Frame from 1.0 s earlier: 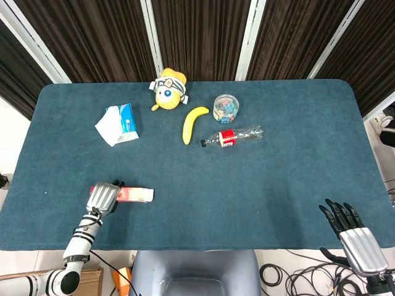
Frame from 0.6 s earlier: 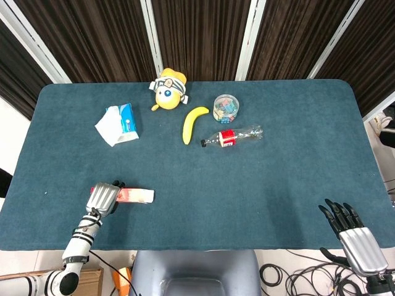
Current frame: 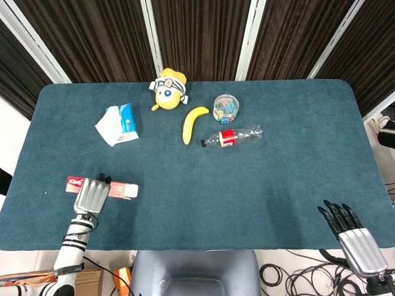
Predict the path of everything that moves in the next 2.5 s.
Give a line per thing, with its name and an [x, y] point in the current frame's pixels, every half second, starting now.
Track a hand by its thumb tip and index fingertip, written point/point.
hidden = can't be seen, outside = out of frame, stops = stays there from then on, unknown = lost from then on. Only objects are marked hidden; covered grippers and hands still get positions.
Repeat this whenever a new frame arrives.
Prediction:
red Colgate toothpaste box: [100, 187] [73, 180] [75, 169] [85, 160] [112, 199] [112, 203]
pink and white toothpaste tube: hidden [94, 181] [111, 175] [146, 180] stops
left robot hand: [106, 197]/[109, 178] [89, 188]/[88, 170] [93, 179]/[93, 160] [85, 175]/[90, 149] [108, 209]/[115, 188] [102, 213]/[112, 181]

